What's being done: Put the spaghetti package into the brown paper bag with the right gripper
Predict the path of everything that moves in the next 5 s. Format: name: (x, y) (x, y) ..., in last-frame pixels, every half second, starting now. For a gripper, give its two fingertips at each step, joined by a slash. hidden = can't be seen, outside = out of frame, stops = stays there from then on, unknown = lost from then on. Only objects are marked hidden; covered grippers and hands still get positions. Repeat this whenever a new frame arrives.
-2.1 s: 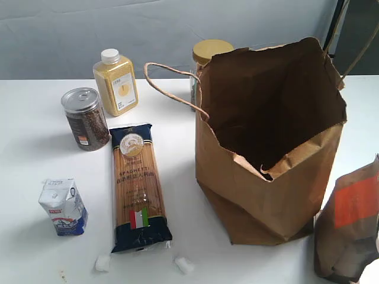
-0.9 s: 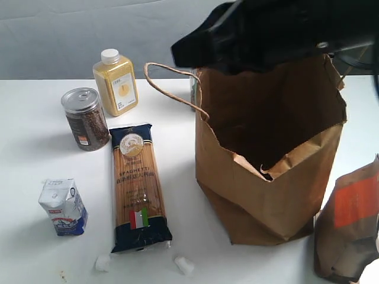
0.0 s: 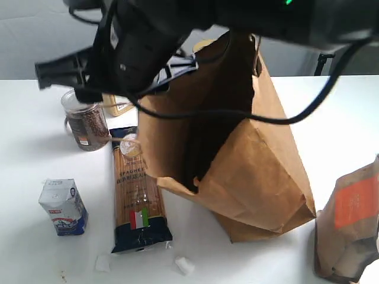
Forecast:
spaghetti package: (138, 186) (138, 186) (138, 186) (138, 186) (138, 186) (137, 184) (131, 167) (124, 100) (158, 64) (193, 28) (226, 22)
brown paper bag with handles: (228, 140) (283, 136) (266, 136) (251, 132) (245, 130) (243, 130) (249, 131) (276, 138) stops
jar of dark grains with silver lid: (85, 119) (85, 119) (85, 119) (85, 119) (85, 119) (85, 119) (84, 119) (78, 119) stops
robot's right gripper: (88, 100)/(131, 94) (71, 11)/(126, 13) (67, 123)/(120, 114) (103, 169)/(148, 158) (107, 181)/(154, 169) (111, 187)/(156, 174) (119, 170)/(139, 165) (99, 84)/(125, 81) (91, 54)/(119, 51) outside outside

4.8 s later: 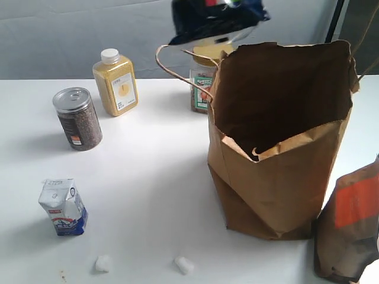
spaghetti package: (213, 6) (245, 46) (269, 84) (261, 107) hidden hidden hidden hidden hidden hidden hidden
brown paper bag with handles: (278, 138) (277, 139) (280, 140) (273, 146) (270, 150) (256, 156) stops
robot's right gripper: outside outside (253, 80)/(276, 70) (253, 107)/(277, 99) (246, 125)/(288, 113) (303, 1)/outside outside outside outside outside outside

